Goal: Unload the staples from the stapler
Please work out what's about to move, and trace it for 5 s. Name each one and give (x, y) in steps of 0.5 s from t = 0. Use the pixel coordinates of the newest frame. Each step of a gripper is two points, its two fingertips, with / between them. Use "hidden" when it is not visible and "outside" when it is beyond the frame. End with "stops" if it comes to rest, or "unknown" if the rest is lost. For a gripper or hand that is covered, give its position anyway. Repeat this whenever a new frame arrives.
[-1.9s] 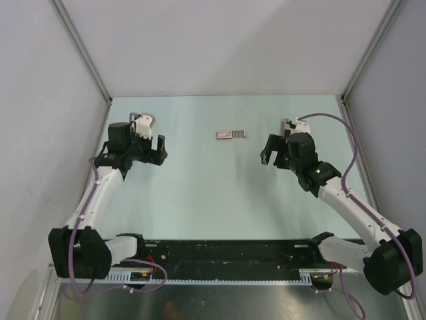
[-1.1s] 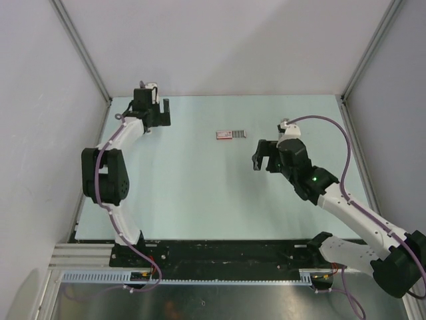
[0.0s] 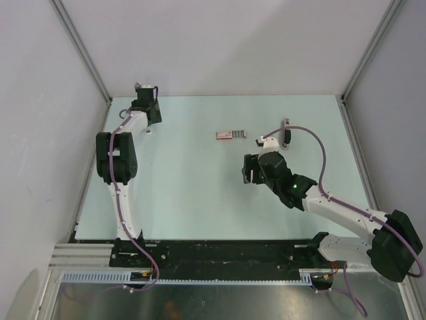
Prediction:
light blue stapler: (148, 122) (148, 122) (148, 122) (149, 135) hidden hidden hidden (160, 181) (160, 181) hidden (162, 185)
robot's left gripper: (143, 121)/(155, 119) (144, 128)/(152, 126) (142, 128)/(152, 126) (145, 133)/(150, 132) (150, 161)/(155, 161) (154, 177)/(160, 178) (167, 179)/(182, 185) (154, 171)/(170, 176) (162, 172)/(177, 180) (176, 174)/(182, 182) (176, 172)/(183, 183)
robot's right gripper: (243, 170)/(259, 167) (246, 172)/(260, 169) (244, 173)/(258, 171) (243, 174)/(256, 172) (241, 182)/(253, 179) (239, 186)/(251, 183) (232, 185)/(246, 182) (215, 168)/(231, 163) (217, 171)/(234, 165) (219, 171)/(236, 164) (223, 172)/(239, 166)

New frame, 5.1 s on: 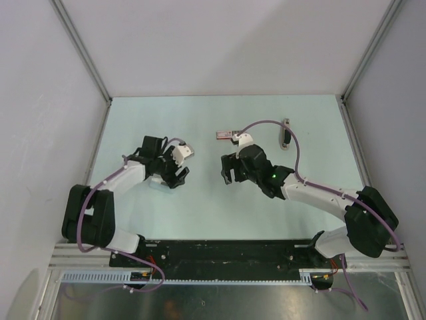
robot's left gripper: (176, 168)/(184, 182) (169, 152)/(181, 166) (147, 160)/(163, 168) (133, 161)/(150, 167) (136, 165)/(153, 171) (137, 168)/(154, 174) (137, 170)/(152, 175) (134, 171)/(150, 175) (132, 168)/(148, 172) (135, 170)/(152, 175) (149, 170)/(163, 175)
robot's right gripper: (222, 173)/(240, 166) (206, 189)/(223, 174) (173, 199)/(183, 179) (166, 197)/(173, 180) (171, 190)/(179, 178) (167, 180)/(175, 169) (169, 181)/(174, 173) (170, 180)/(171, 177) (173, 184)/(174, 183) (174, 182)/(176, 181) (176, 165)/(177, 164)

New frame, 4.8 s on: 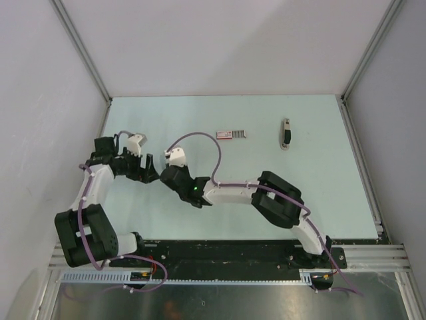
light blue stapler: hidden (169, 155) (165, 156) (164, 158) (164, 160) (164, 162) (160, 167) (161, 166) (166, 159) (161, 167) (151, 182)
robot's left gripper: (144, 171)/(159, 176) (156, 166)/(167, 171) (161, 167)/(169, 170) (164, 169)/(166, 169) (161, 170)/(164, 171) (159, 174)/(162, 175) (151, 179)/(154, 182) (141, 189)/(142, 189) (141, 182)/(145, 185) (137, 161)/(144, 164) (131, 160)/(139, 162)
robot's right gripper: (176, 173)/(177, 173) (177, 164)/(178, 164) (173, 167)/(174, 167) (171, 168)/(173, 168) (174, 168)/(175, 168) (179, 169)/(180, 169) (180, 171)/(181, 170) (180, 171)/(181, 170) (180, 168)/(181, 167) (167, 168)/(168, 167) (159, 187)/(160, 186)

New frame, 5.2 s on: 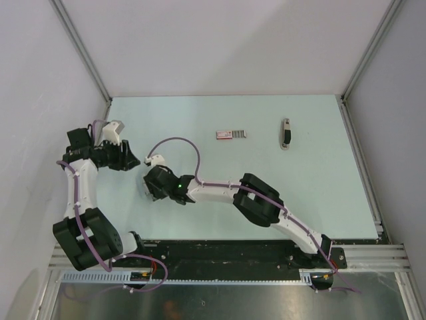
black and beige stapler: (286, 134) (286, 134) (286, 134) (286, 134) (286, 134) (286, 134) (276, 137) (219, 137) (188, 145) (186, 149) (191, 153)
robot's left gripper: (131, 160)/(139, 162) (133, 162)/(141, 163) (133, 165)/(141, 167) (138, 164)/(146, 166) (142, 163)/(150, 166) (142, 165)/(151, 168) (153, 169)/(161, 172) (171, 171)/(180, 177) (179, 166)/(187, 172) (181, 166)/(185, 169) (182, 170)/(182, 171)
robot's right gripper: (152, 193)/(162, 187) (153, 192)/(164, 186) (203, 123)/(220, 123) (278, 120)/(295, 124) (287, 129)/(302, 134) (282, 135)/(293, 138) (277, 137)/(283, 139) (222, 140)/(228, 141) (187, 148)/(192, 149) (183, 154)/(188, 156) (186, 163)/(191, 164)

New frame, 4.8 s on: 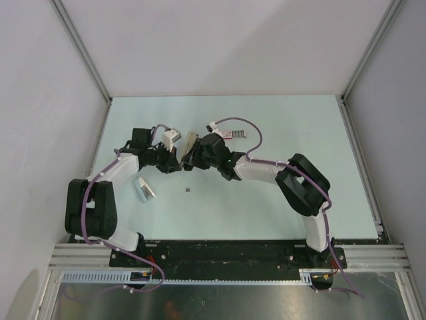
black and beige stapler: (190, 151) (195, 155) (203, 158) (209, 164) (213, 165) (213, 156) (209, 151) (176, 151) (173, 162) stops
robot's left gripper: (181, 168)/(181, 168) (182, 168)/(182, 169) (183, 165)/(184, 166) (184, 160)/(185, 161) (185, 156)/(186, 157) (201, 165)/(201, 166) (189, 157)/(197, 166) (155, 142)/(167, 147) (154, 145)/(166, 149) stops
robot's right gripper: (184, 159)/(189, 161) (193, 165)/(198, 166) (202, 171)/(207, 170) (213, 180)/(218, 178) (216, 183)/(221, 180) (213, 164)/(218, 163) (209, 156)/(215, 156) (177, 154)/(182, 153) (173, 165)/(179, 164) (169, 161)/(184, 157) (212, 111)/(228, 111)

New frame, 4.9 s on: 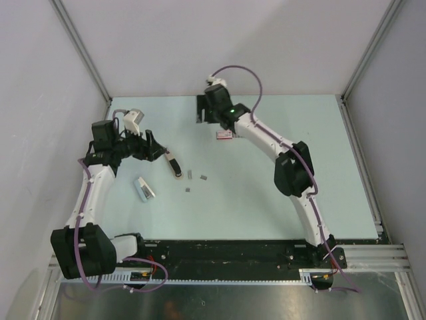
red and white staple box: (231, 135) (231, 135) (231, 135) (231, 135) (232, 138) (236, 150) (232, 168) (231, 181) (230, 188) (230, 191) (230, 194)
robot's right gripper: (199, 117)/(215, 117) (220, 117)/(234, 116) (224, 125)/(237, 124) (226, 127)/(239, 126) (229, 133)/(242, 132) (233, 144)/(246, 144) (227, 164)/(241, 164) (228, 175)/(242, 176) (226, 181)/(240, 182) (225, 184)/(239, 185) (224, 187)/(239, 187)

